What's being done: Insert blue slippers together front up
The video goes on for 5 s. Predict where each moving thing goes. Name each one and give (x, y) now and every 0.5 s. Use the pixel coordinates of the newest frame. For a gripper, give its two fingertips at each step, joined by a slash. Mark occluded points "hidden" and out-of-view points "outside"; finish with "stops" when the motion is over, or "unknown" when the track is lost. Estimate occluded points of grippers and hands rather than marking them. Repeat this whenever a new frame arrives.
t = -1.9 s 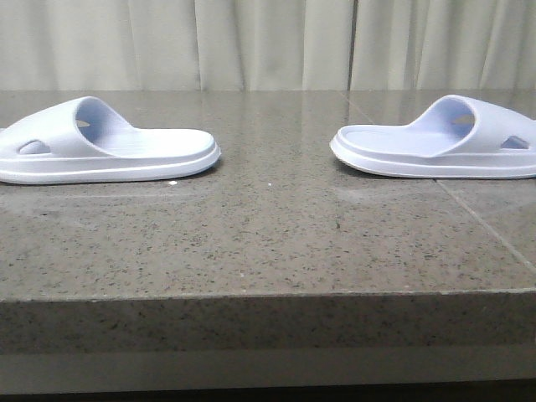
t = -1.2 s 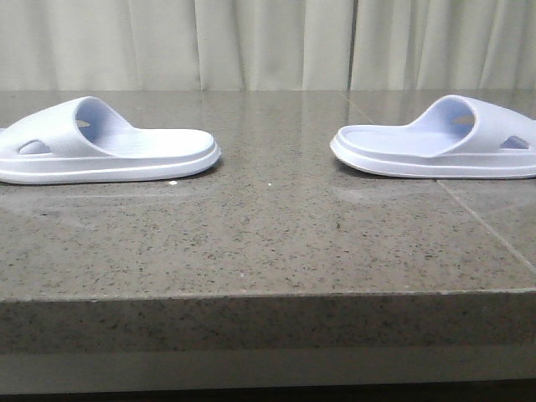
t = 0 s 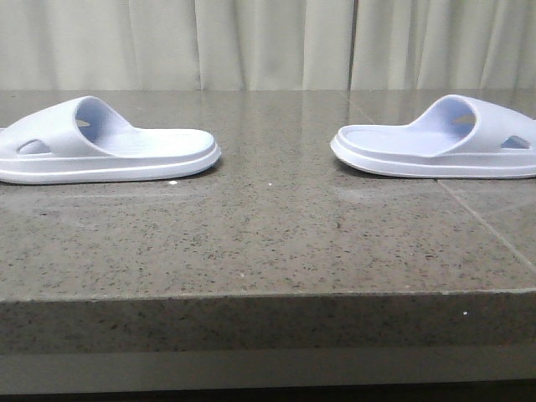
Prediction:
pale blue slipper: (97, 147) (97, 147) (97, 147) (97, 147) (97, 147) (101, 147) (109, 147) (118, 148) (112, 145) (107, 143) (106, 142)
left gripper: outside outside outside outside outside outside (17, 129)/(1, 147) (20, 133)/(2, 147) (12, 110)/(1, 125) (4, 87)/(0, 103) (3, 83)/(0, 99)

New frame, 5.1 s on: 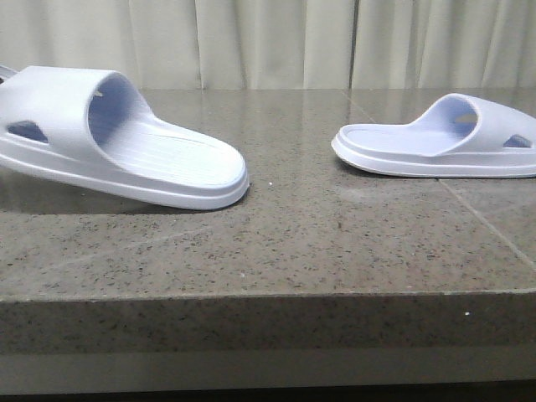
pale blue slipper: (106, 142) (107, 140) (171, 144) (207, 158) (233, 173) (244, 179) (244, 178) (243, 171) (241, 160) stops
pale blue slipper: (451, 144) (447, 143) (470, 96) (424, 104) (358, 130) (332, 140) (332, 139) (326, 133) (318, 125) stops
left gripper: (3, 83)/(0, 99) (5, 79)/(0, 96) (68, 97)/(41, 110) (103, 125)/(72, 136) (127, 153)/(97, 164) (137, 164)/(107, 175) (137, 163)/(107, 174) (142, 152)/(111, 168) (149, 139)/(115, 161) (74, 85)/(56, 96) outside
right gripper: outside (533, 114)/(534, 131) outside outside (425, 107)/(459, 126) (437, 98)/(472, 118) (457, 81)/(494, 105) outside outside outside outside

